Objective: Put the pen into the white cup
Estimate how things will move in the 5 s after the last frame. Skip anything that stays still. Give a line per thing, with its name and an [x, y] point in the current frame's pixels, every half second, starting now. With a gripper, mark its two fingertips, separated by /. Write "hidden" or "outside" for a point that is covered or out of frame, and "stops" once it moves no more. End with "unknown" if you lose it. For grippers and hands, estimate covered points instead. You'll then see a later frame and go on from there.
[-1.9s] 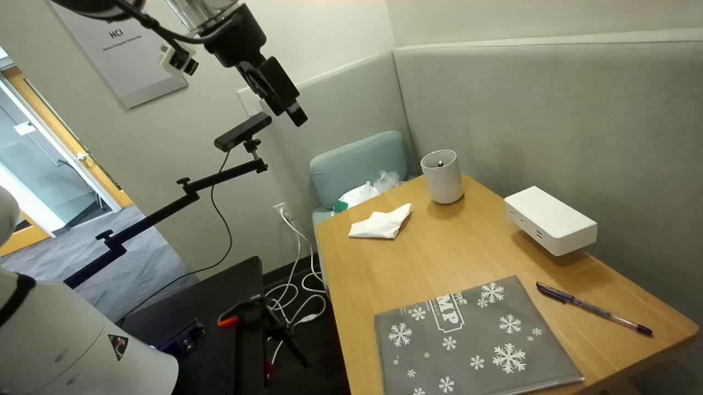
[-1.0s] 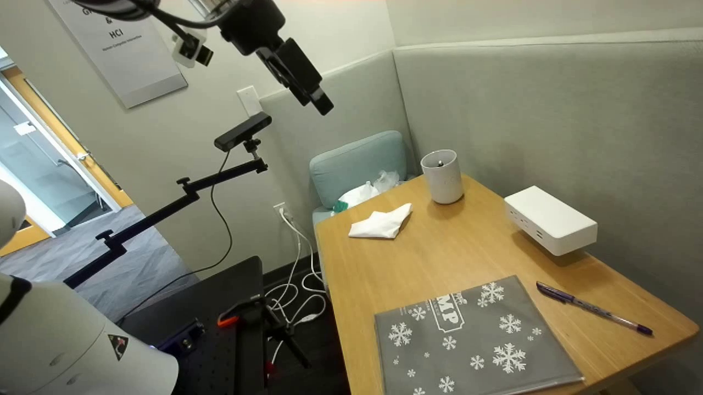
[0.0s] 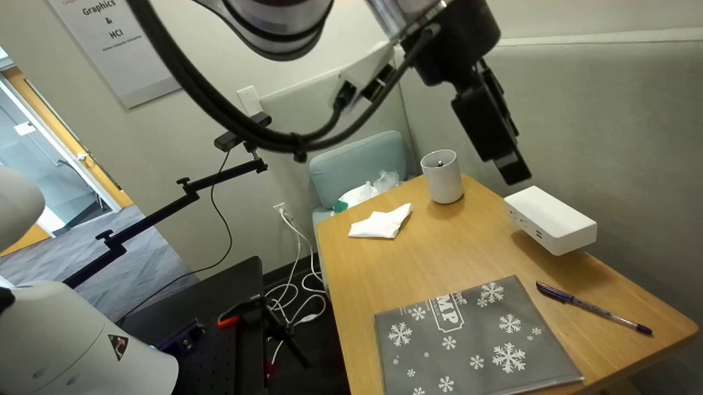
blue pen: [593, 308] [593, 308] [593, 308] [593, 308] [593, 308] [593, 308] [593, 308] [596, 300] [591, 276] [546, 231] [484, 191]
gripper: [523, 176]/[511, 138] [566, 255]/[566, 205] [578, 267]/[579, 216] [578, 299]/[592, 249] [581, 320]/[596, 274] [595, 331]/[606, 284] [602, 324]/[609, 296] [610, 313]/[611, 307] [617, 288]/[618, 282] [563, 232]/[562, 228] [497, 188]/[495, 186]

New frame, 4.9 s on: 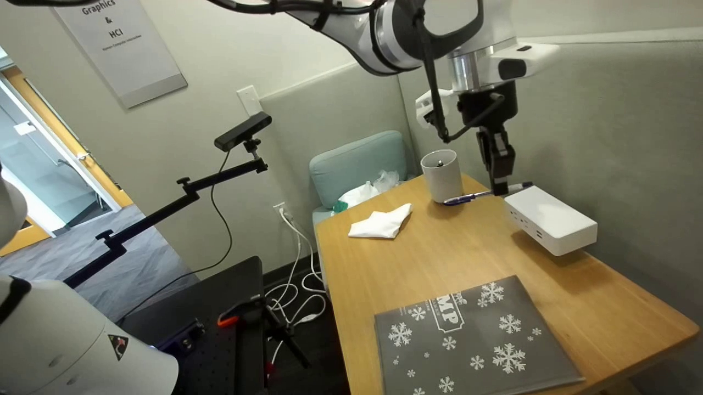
blue pen: [488, 194] [457, 167] [455, 168] [447, 150] [427, 139] [408, 129] [417, 122] [425, 116] [429, 124] [430, 143] [429, 156]
gripper: [503, 193]/[501, 191] [470, 163]/[467, 162] [469, 163]/[466, 162] [458, 142]/[454, 141] [437, 128]/[433, 127] [411, 126]/[407, 126] [418, 123]/[414, 123] [425, 111]/[421, 112] [430, 111]/[426, 112] [432, 120]/[428, 121] [430, 127]/[426, 129]

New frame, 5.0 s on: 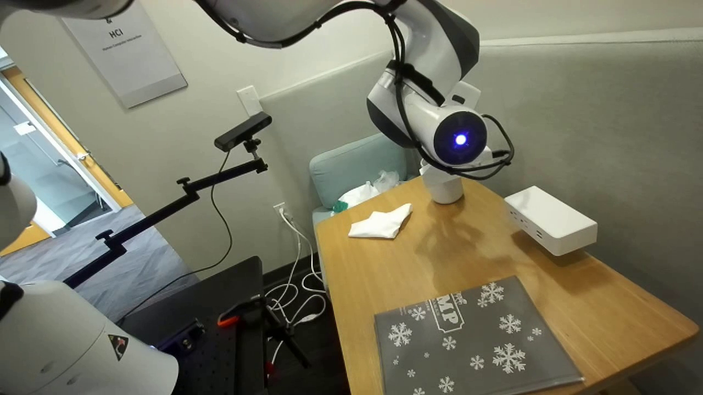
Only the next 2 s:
blue pen: [429, 156] [431, 168] [433, 174] stops
gripper: [430, 127]/[426, 129] [428, 140]/[424, 141] [440, 137]/[418, 145] [446, 132]/[412, 144] [437, 107]/[402, 119]

